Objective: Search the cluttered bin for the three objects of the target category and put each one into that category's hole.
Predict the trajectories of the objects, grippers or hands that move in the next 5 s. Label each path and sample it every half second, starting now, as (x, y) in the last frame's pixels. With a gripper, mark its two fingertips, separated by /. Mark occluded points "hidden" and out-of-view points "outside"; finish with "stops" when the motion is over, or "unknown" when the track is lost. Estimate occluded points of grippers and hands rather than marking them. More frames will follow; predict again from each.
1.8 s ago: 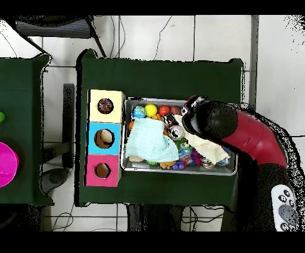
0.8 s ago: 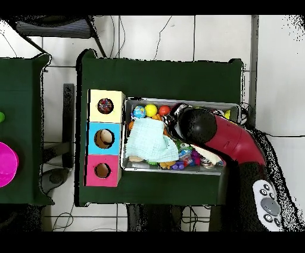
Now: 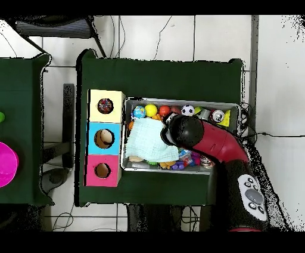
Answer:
cream cloth: hidden hidden (200, 141) (200, 141) (200, 141) (200, 141) (199, 141) (197, 139) (195, 138) (195, 137) (196, 135)
gripper: (171, 120)/(178, 126) (163, 119)/(170, 125) (169, 111)/(177, 118) (190, 114)/(197, 121) (205, 122)/(212, 128) (206, 126)/(212, 133) (200, 130)/(206, 136) (193, 136)/(199, 142) (190, 136)/(197, 141) (196, 138)/(196, 138) (204, 133)/(204, 133)

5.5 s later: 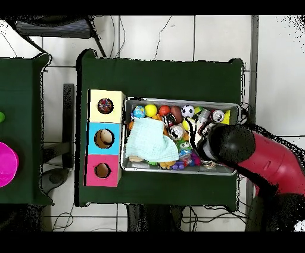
cream cloth: (200, 134) (209, 133) (215, 136) (214, 139) (210, 140) (208, 140) (208, 140) hidden (208, 140) stops
gripper: (211, 135)/(211, 135) (221, 131)/(221, 131) (225, 133)/(225, 133) (224, 137)/(224, 137) (213, 139)/(218, 143) (208, 135)/(217, 141) (213, 126)/(222, 133) (202, 117)/(211, 124) (181, 118)/(190, 124) (169, 123)/(178, 128) (163, 133)/(171, 138)

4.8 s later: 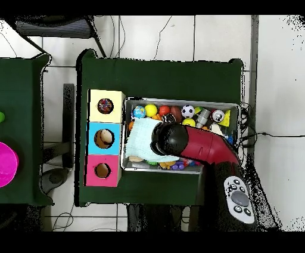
light blue cloth: (151, 142) (151, 142) (151, 142) (150, 142) (149, 143) (152, 144) (170, 137) (201, 122) (211, 121) (205, 119) (204, 117)
gripper: (164, 131)/(172, 136) (157, 140)/(165, 145) (151, 140)/(159, 145) (150, 140)/(157, 144) (154, 144)/(154, 144) (158, 152)/(158, 152) (177, 144)/(177, 145) (207, 130)/(207, 130) (220, 128)/(220, 128) (210, 124)/(217, 129) (206, 120)/(214, 126)

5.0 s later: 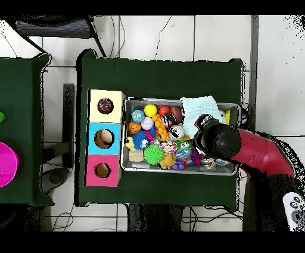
gripper: (205, 120)/(214, 126) (207, 117)/(215, 123) (195, 122)/(204, 129) (179, 130)/(187, 135) (169, 140)/(177, 145) (168, 150)/(176, 155) (176, 157)/(183, 162) (181, 156)/(188, 162) (182, 155)/(189, 161) (183, 156)/(190, 162) (185, 151)/(191, 158)

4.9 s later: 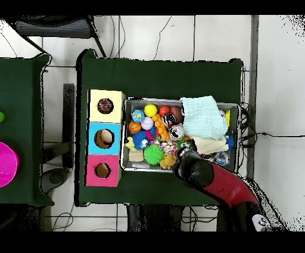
gripper: (185, 152)/(191, 159) (183, 146)/(189, 153) (178, 143)/(184, 150) (174, 146)/(180, 153) (172, 149)/(178, 156) (168, 153)/(173, 159) (164, 151)/(170, 158) (163, 149)/(169, 155) (162, 145)/(168, 152) (162, 146)/(168, 153) (164, 148)/(170, 155)

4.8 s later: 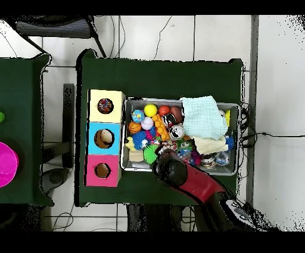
multicolored patterned cloth: (167, 147) (167, 147) (167, 147) (167, 147) (167, 147) (167, 147) (168, 146) (171, 140) (171, 133) (161, 130) (154, 123)
gripper: (163, 148)/(170, 155) (169, 150)/(175, 156) (172, 150)/(177, 157) (170, 152)/(175, 158) (171, 153)/(173, 156) (172, 154)/(172, 154) (173, 150)/(173, 150) (178, 141)/(178, 141) (172, 139)/(172, 139) (164, 137)/(164, 137) (154, 130)/(154, 130)

